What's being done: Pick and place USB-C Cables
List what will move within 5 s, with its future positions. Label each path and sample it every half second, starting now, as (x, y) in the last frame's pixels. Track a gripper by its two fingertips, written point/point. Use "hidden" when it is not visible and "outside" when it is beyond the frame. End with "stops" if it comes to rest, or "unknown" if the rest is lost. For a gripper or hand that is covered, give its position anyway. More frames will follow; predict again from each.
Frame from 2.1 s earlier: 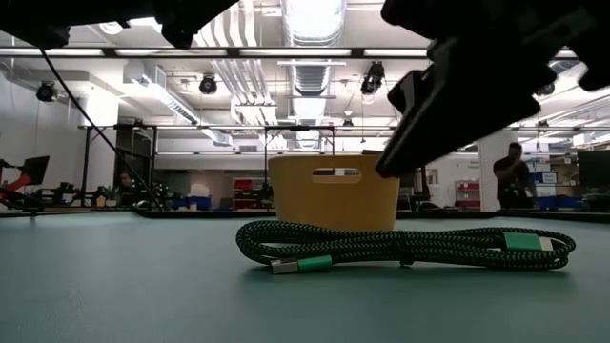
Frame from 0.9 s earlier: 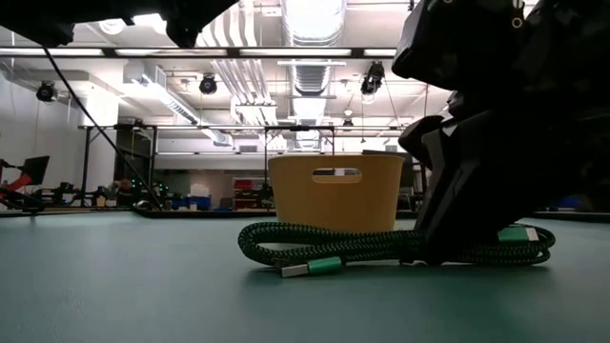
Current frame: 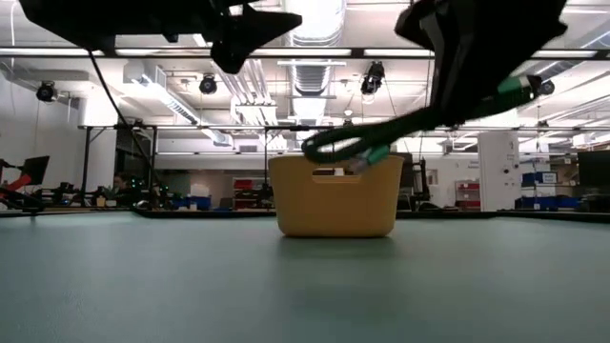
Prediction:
green braided USB cable bundle: (420, 121) (402, 76) (370, 42) (348, 27) (338, 22) (338, 27) (341, 51) (332, 76) (321, 100) (317, 113) (325, 123)
robot's left gripper: (300, 13)/outside (308, 26)/outside (328, 33)/outside (326, 38)/(326, 2) (326, 36)/(326, 17) (326, 37)/(326, 35) (331, 51)/(331, 50) (307, 86)/(307, 85) (309, 105)/(310, 105) (309, 110)/(310, 110) (329, 119)/(330, 118)
robot's right gripper: (421, 124)/(420, 124) (405, 82)/(404, 81) (380, 49)/(379, 49) (360, 31)/(359, 31) (351, 28)/(350, 27) (351, 28)/(346, 20) outside outside outside outside outside

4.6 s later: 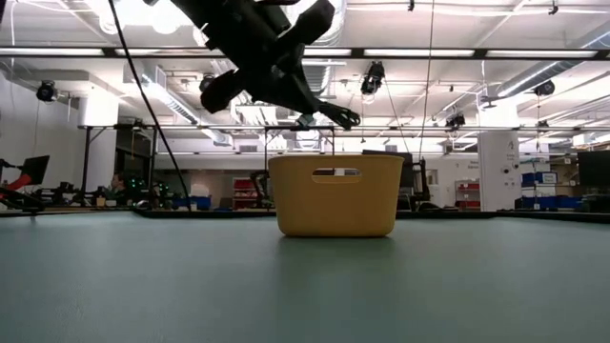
green braided USB cable bundle: (320, 110) (326, 127) (332, 144) (337, 158) (341, 169) (341, 171) hidden hidden hidden hidden hidden
robot's left gripper: (314, 108)/(315, 107) (322, 122)/(323, 122) (326, 132)/(327, 132) (332, 143)/(335, 141) (329, 148)/(332, 145) (329, 147)/(332, 145) (329, 147)/(339, 140) (324, 152)/(348, 134) (306, 47)/(312, 37) (225, 20)/(225, 20) (176, 34)/(176, 34)
robot's right gripper: outside outside outside outside outside outside outside outside outside outside (466, 35)/(465, 35)

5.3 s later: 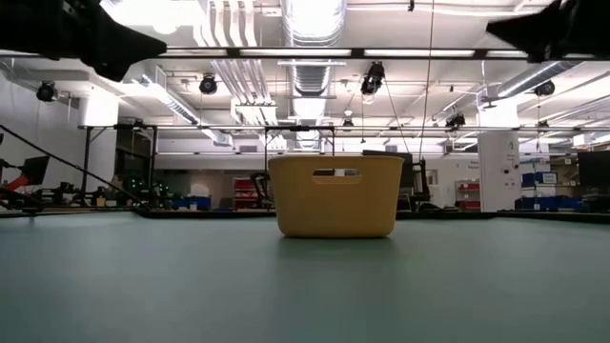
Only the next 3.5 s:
robot's left gripper: (162, 41)/(162, 41) (142, 41)/(142, 41) (149, 77)/(149, 77) (152, 86)/(152, 86) stops
robot's right gripper: (482, 41)/(482, 42) (485, 51)/(483, 52) (499, 36)/(496, 37) (492, 57)/(489, 58) stops

